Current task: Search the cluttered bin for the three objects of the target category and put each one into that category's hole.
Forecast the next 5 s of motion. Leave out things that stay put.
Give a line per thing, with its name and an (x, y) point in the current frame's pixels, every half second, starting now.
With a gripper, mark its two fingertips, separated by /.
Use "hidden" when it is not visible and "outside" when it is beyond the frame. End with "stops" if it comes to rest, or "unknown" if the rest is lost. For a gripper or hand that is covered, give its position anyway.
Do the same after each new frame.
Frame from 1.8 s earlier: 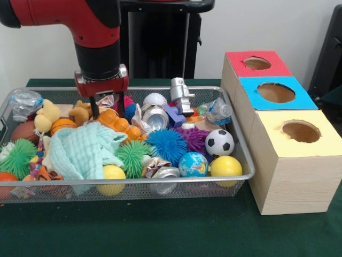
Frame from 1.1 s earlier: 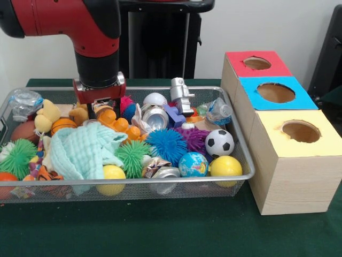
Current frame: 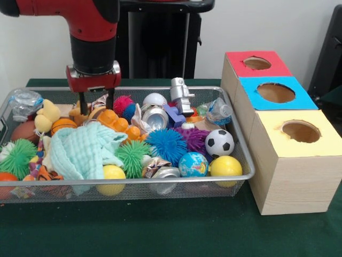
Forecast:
gripper: (105, 113)/(87, 117) (93, 97)/(74, 99) (101, 94)/(82, 97) (118, 91)/(101, 96) (120, 96)/(105, 101) (119, 96)/(103, 100) (109, 83)/(92, 87) (102, 86)/(84, 88) (111, 99)/(93, 103) (116, 111)/(99, 115) (111, 114)/(94, 118)

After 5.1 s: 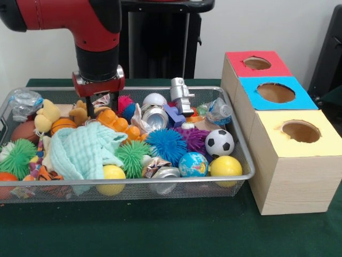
plush puppet with polka-dot cloth body: (92, 110) (92, 110) (92, 110) (90, 109) (88, 110) (89, 112) (91, 110) (98, 100) (114, 89) (131, 92) (150, 90)
gripper: (111, 114)/(93, 118) (106, 113)/(88, 116) (105, 113)/(88, 117) (106, 109)/(89, 113) (101, 103)/(84, 107) (94, 111)/(93, 112) (95, 113)/(95, 113) (102, 93)/(102, 93) (121, 77)/(121, 77) (136, 77)/(136, 77) (159, 78)/(159, 78)

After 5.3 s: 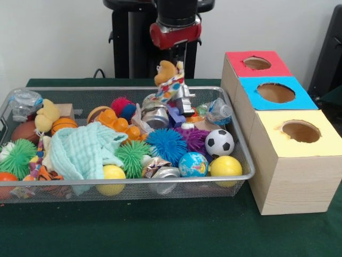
plush puppet with polka-dot cloth body: (166, 85) (216, 72) (243, 61) (240, 63) (250, 62) (283, 54) (316, 49) (328, 57) (319, 77) (285, 88) (271, 97)
gripper: (176, 72)/(176, 72) (215, 60)/(215, 60) (251, 44)/(251, 44) (244, 51)/(244, 51) (251, 45)/(251, 45) (284, 33)/(284, 33) (313, 23)/(313, 23) (328, 32)/(328, 32) (320, 53)/(320, 53) (275, 64)/(275, 64) (261, 76)/(261, 76)

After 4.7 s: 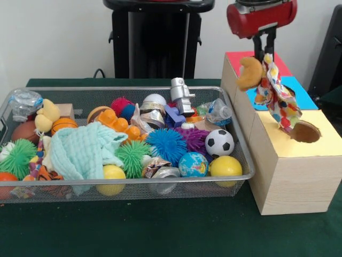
plush puppet with polka-dot cloth body: (270, 92) (279, 97) (301, 96) (316, 100) (311, 107) (291, 115) (271, 121) (289, 122) (323, 117) (324, 116) (312, 115)
gripper: (265, 68)/(265, 68) (268, 79)/(268, 79) (290, 79)/(290, 79) (310, 88)/(310, 88) (305, 92)/(305, 92) (277, 94)/(277, 94) (256, 99)/(256, 99) (284, 100)/(284, 100) (315, 101)/(315, 101) (318, 106)/(318, 106) (305, 107)/(305, 107)

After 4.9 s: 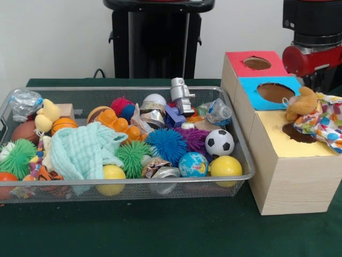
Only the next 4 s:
plush puppet with polka-dot cloth body: (319, 117) (288, 109) (232, 111) (218, 115) (221, 112) stops
gripper: (313, 107)/(313, 107) (270, 107)/(270, 107) (220, 100)/(220, 100) (213, 110)/(213, 110) (221, 116)/(217, 117) (221, 116)/(207, 119) (213, 99)/(198, 102) (209, 67)/(193, 70) (223, 69)/(208, 73)

